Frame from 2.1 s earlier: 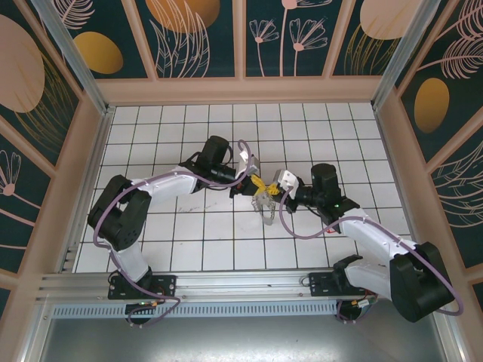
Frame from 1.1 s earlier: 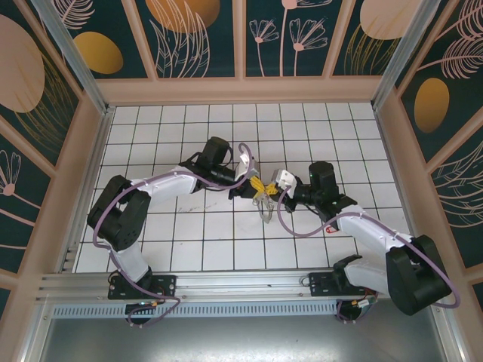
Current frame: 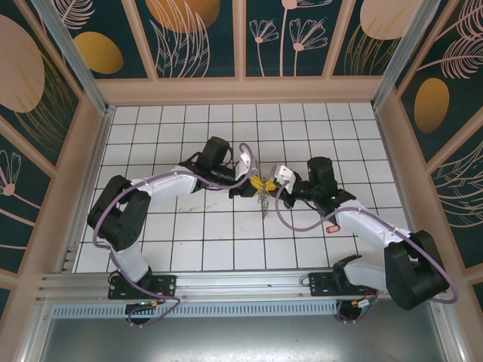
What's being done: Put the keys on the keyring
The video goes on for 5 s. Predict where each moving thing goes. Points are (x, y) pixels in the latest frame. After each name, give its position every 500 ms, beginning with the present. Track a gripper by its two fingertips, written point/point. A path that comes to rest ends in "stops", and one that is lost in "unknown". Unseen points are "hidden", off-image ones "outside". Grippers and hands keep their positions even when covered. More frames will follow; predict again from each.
large metal keyring: (263, 198) (261, 199) (259, 200) (257, 201) (255, 202) (254, 203) stops
key with blue tag: (266, 189) (264, 189) (262, 190) (261, 191) (259, 195) (260, 198) stops
robot's left gripper: (262, 187)/(262, 190) (260, 188)/(260, 189) (253, 192)/(253, 193) (254, 188)/(254, 189) (255, 192)/(255, 193) (257, 199)/(257, 199) (257, 200)/(257, 201) (256, 200)/(256, 200) stops
robot's right gripper: (265, 186)/(265, 186) (265, 187)/(265, 187) (264, 185)/(266, 181) (258, 187)/(258, 184) (256, 193)/(257, 190) (258, 201)/(258, 199) (288, 173)/(292, 173) (332, 198)/(336, 202) (343, 215)/(346, 221) (335, 218)/(337, 222) (328, 216)/(333, 222)

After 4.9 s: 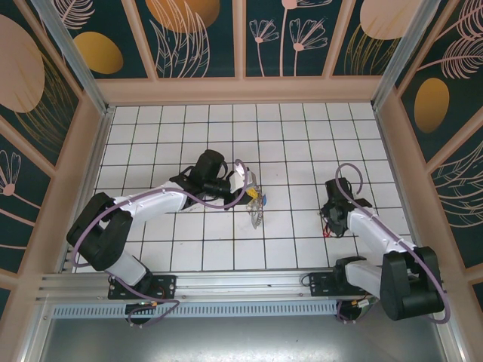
key with red tag: (327, 228) (319, 222) (310, 215) (304, 211) stops
robot's right gripper: (328, 216)/(333, 222) (324, 217)/(328, 222) (306, 198)/(311, 202) (302, 199)/(310, 203) (300, 205)/(307, 208) (305, 204)/(310, 207) (303, 206)/(307, 208) stops

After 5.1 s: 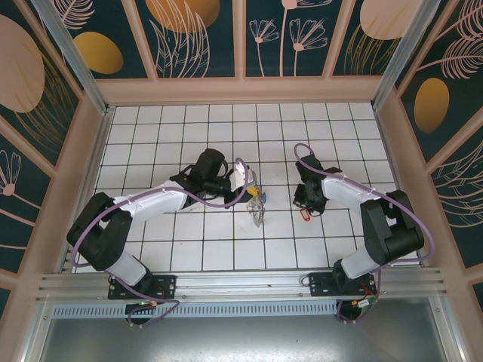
key with red tag: (304, 212) (304, 212) (294, 198) (282, 191) (274, 191) (269, 193) (267, 193) (267, 193) (267, 195) (265, 197) (263, 198)
robot's right gripper: (303, 206)/(305, 206) (303, 206)/(305, 207) (300, 194)/(300, 194) (284, 182)/(284, 182) (276, 185)/(276, 185) (268, 191)/(268, 190) (266, 189)/(266, 189) (268, 189)/(268, 189) (269, 190)/(269, 190) (266, 194)/(266, 194) (264, 194)/(264, 194)

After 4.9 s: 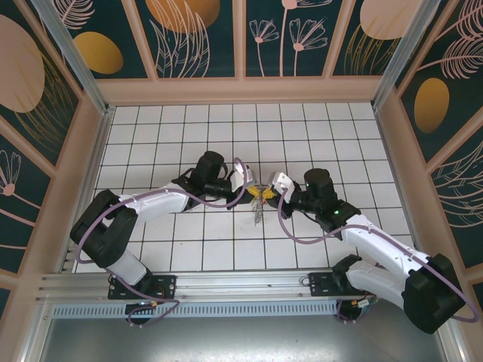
robot's left gripper: (258, 194)/(258, 195) (258, 194)/(258, 195) (258, 194)/(258, 195) (258, 194)/(258, 195) (258, 193)/(258, 193) (258, 192)/(258, 192) (257, 190)/(257, 191) (257, 189)/(257, 189) (258, 187)/(258, 188) (257, 185)/(258, 190) (256, 182)/(258, 188)
robot's right gripper: (264, 195)/(264, 194) (266, 190)/(266, 190) (262, 191)/(262, 191) (261, 192)/(262, 192) (261, 190)/(261, 190) (260, 188)/(260, 188) (262, 186)/(262, 186) stops

